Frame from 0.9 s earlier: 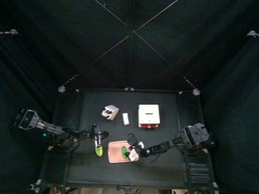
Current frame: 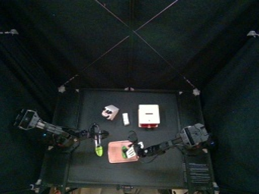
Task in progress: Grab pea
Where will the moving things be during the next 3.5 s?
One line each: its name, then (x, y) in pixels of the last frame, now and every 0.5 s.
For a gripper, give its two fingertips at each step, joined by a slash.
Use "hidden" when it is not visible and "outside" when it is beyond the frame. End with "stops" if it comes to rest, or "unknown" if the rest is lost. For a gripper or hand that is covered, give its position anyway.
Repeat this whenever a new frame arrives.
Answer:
robot's right gripper: (122, 151)/(128, 147) (123, 148)/(130, 144) (125, 148)/(133, 143) (124, 153)/(131, 147) (122, 153)/(128, 147) (120, 155)/(127, 149) (120, 154)/(127, 149) (124, 151)/(129, 147)

